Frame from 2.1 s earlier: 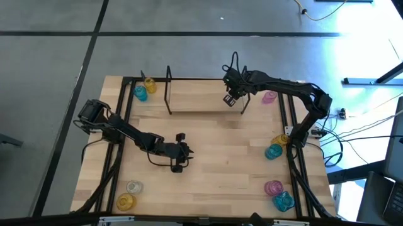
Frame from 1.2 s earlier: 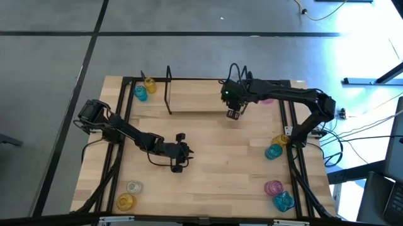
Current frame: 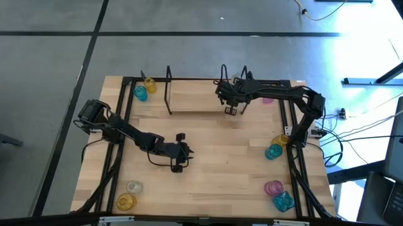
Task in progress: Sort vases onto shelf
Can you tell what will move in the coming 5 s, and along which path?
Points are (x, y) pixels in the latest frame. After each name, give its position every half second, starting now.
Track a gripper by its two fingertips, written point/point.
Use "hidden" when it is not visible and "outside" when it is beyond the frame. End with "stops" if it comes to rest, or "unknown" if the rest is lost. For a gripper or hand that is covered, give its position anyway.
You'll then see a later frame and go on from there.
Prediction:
robot's left gripper: (194, 153)/(193, 157) (194, 153)/(193, 157) (194, 153)/(193, 157) (194, 153)/(193, 157) (197, 150)/(197, 154) (198, 145)/(198, 150) (167, 162)/(169, 166) (140, 182)/(142, 187) (130, 181)/(132, 186) (129, 172)/(132, 176) (132, 177)/(136, 181)
robot's right gripper: (231, 99)/(232, 95) (233, 102)/(234, 98) (231, 98)/(232, 94) (226, 102)/(228, 97) (222, 130)/(223, 125) (226, 140)/(227, 135) (222, 156)/(221, 152) (223, 159)/(222, 154) stops

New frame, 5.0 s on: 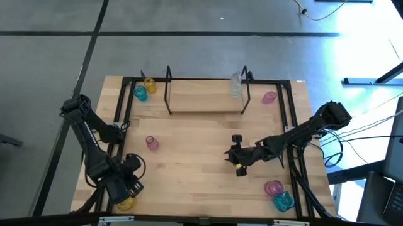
robot's left gripper: (132, 177)/(136, 181) (128, 182)/(131, 187) (128, 180)/(131, 185) (128, 180)/(131, 185) (129, 179)/(132, 185) (129, 184)/(131, 188) (135, 181)/(136, 183) (157, 170)/(158, 172) (182, 150)/(182, 152) (191, 148)/(191, 150) (191, 147)/(191, 152)

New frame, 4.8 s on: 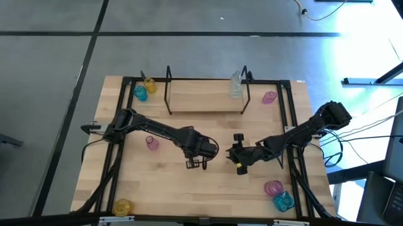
short clear glass vase: hidden hidden hidden hidden hidden hidden (200, 152) (200, 152) (200, 152) (201, 150) (206, 143)
robot's left gripper: (191, 147)/(192, 151) (192, 146)/(192, 151) (194, 146)/(195, 151) (194, 146)/(195, 149) (198, 145)/(199, 149) (197, 143)/(198, 148) (190, 138)/(191, 143) (191, 145)/(191, 150) (192, 149)/(192, 154) stops
robot's right gripper: (226, 156)/(226, 152) (226, 156)/(226, 152) (226, 156)/(226, 152) (226, 156)/(226, 152) (217, 159)/(217, 154) (211, 157)/(211, 152) (209, 161)/(209, 148) (199, 152)/(201, 141) (195, 154)/(198, 144) (197, 154)/(198, 146) (197, 150)/(199, 145)

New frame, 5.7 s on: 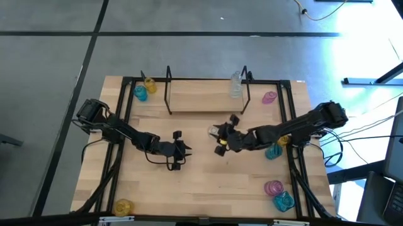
short clear glass vase: (214, 132) (225, 112) hidden hidden hidden hidden hidden hidden hidden hidden hidden
robot's right gripper: (211, 132)/(213, 127) (221, 112)/(225, 108) (227, 102)/(231, 98) (228, 99)/(231, 96) (228, 99)/(232, 95) (228, 99)/(232, 95) (228, 99)/(233, 93) (229, 98)/(235, 92) (225, 99)/(230, 92) (222, 104)/(227, 97) (225, 103)/(229, 96)

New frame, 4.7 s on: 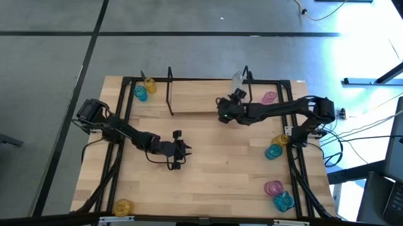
robot's left gripper: (192, 149)/(192, 153) (192, 149)/(192, 153) (192, 149)/(192, 153) (191, 152)/(190, 156) (169, 157)/(169, 162) (154, 144)/(155, 148) (150, 142)/(150, 147) (150, 139)/(151, 144) (151, 141)/(152, 143) (160, 141)/(160, 142) (185, 140)/(185, 141)
robot's right gripper: (224, 103)/(228, 96) (227, 103)/(231, 96) (223, 108)/(227, 101) (218, 133)/(221, 125) (217, 153)/(219, 144) (217, 158)/(218, 149) stops

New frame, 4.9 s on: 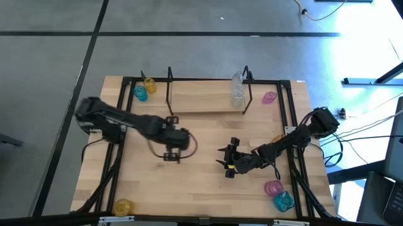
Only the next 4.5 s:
robot's left gripper: (180, 140)/(180, 141) (194, 142)/(194, 143) (199, 143)/(198, 145) (197, 142)/(197, 146) (198, 144)/(197, 148) (186, 150)/(186, 154) (182, 146)/(183, 150) stops
robot's right gripper: (216, 159)/(218, 151) (217, 159)/(218, 150) (217, 159)/(218, 150) (217, 159)/(218, 150) (217, 161)/(218, 152) (216, 161)/(218, 152) (207, 163)/(207, 154) (199, 157)/(199, 147) stops

